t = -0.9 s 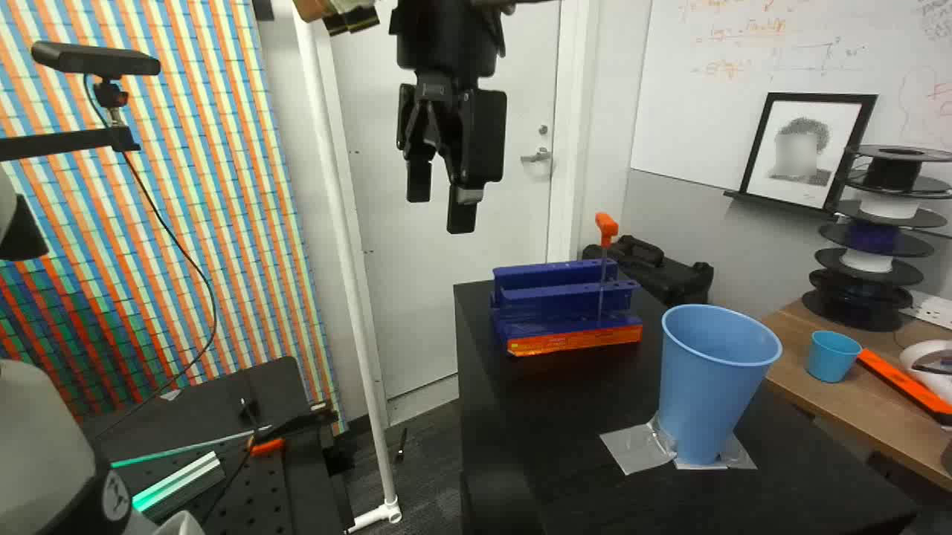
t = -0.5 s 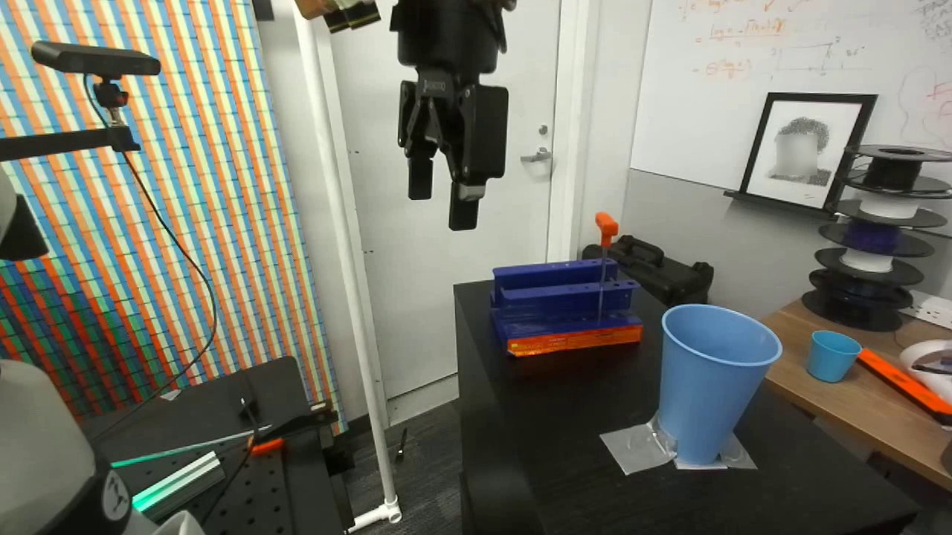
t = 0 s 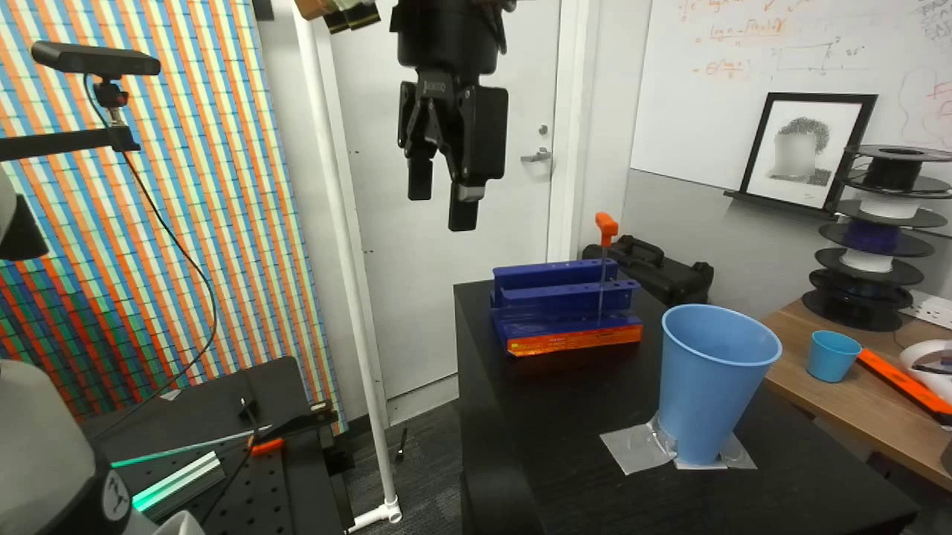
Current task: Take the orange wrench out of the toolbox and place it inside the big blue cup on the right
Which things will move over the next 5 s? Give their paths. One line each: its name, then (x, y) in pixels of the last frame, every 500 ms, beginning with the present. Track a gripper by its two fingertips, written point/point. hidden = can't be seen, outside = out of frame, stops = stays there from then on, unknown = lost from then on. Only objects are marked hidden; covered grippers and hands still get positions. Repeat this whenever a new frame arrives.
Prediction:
orange T-handle wrench: (604, 267) (604, 267) (604, 267) (604, 267) (604, 267) (604, 267) (606, 269) (610, 239) (613, 198) (676, 164) (707, 222)
gripper: (462, 230)/(422, 204) (541, 184)/(465, 176) (672, 158)/(569, 160) (679, 196)/(601, 196) (669, 214)/(603, 215) (652, 211)/(592, 214) (625, 244)/(596, 245) (611, 248)/(598, 249) (613, 190)/(599, 192) (684, 130)/(664, 134) (741, 193)/(715, 194)

